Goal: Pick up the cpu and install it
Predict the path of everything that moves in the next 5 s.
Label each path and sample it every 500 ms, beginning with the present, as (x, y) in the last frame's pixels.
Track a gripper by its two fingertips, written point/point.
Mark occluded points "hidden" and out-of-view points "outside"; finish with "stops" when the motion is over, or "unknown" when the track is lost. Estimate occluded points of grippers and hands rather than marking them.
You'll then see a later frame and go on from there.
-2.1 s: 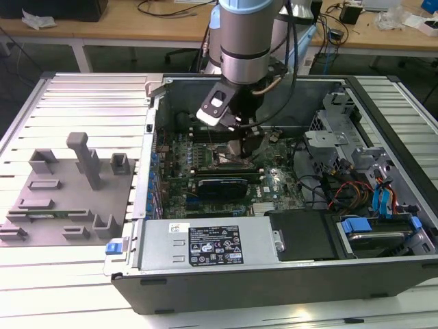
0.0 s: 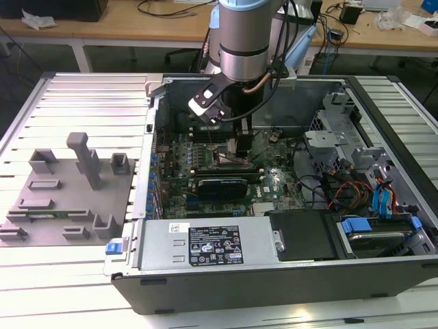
square silver CPU: (240, 147) (238, 147) (236, 147) (235, 147) (234, 148) (233, 148) (232, 149) (232, 150) (231, 151) stops
gripper: (241, 156)/(239, 141) (241, 156)/(238, 141) (239, 156)/(237, 141) (236, 156)/(234, 142) (236, 157)/(234, 143) (235, 158)/(233, 144) (235, 159)/(233, 144) (234, 160)/(232, 145) stops

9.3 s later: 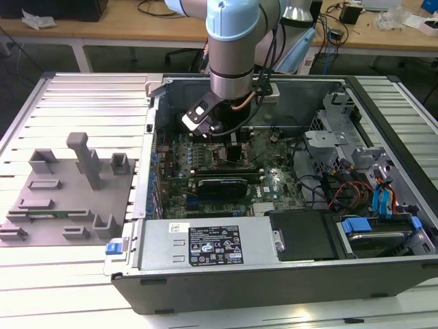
gripper: (232, 165)/(230, 148) (232, 164)/(230, 148) (232, 163)/(230, 146) (233, 160)/(230, 143) (233, 158)/(230, 141) (233, 156)/(231, 139) (234, 153)/(231, 137) (234, 152)/(231, 136) (234, 150)/(231, 133) stops

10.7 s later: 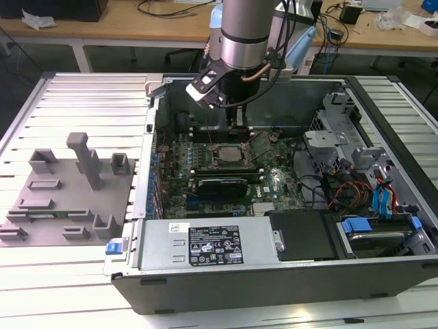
gripper: (232, 140)/(232, 140) (233, 140)/(233, 139) (234, 140)/(234, 139) (236, 140)/(236, 139) (237, 140)/(236, 139) (237, 140)/(237, 139) (239, 139)/(239, 139) (239, 137)/(239, 137) (241, 137)/(241, 137) (252, 137)/(252, 137) (264, 138)/(264, 137)

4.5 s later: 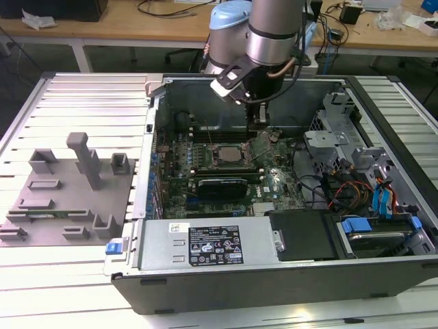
metal CPU socket cover: (259, 145) (259, 145) (259, 145) (259, 145) (259, 145) (259, 145) (258, 145) (256, 144) (250, 146) (241, 150) (232, 153)
gripper: (252, 137)/(252, 137) (264, 138)/(264, 137) (275, 138)/(275, 138) (280, 138)/(280, 138) (279, 142)/(279, 141) (278, 142)/(278, 142) (275, 142)/(275, 142) (269, 142)/(269, 141) (263, 141)/(263, 141) (256, 140)/(256, 140) (250, 140)/(250, 140)

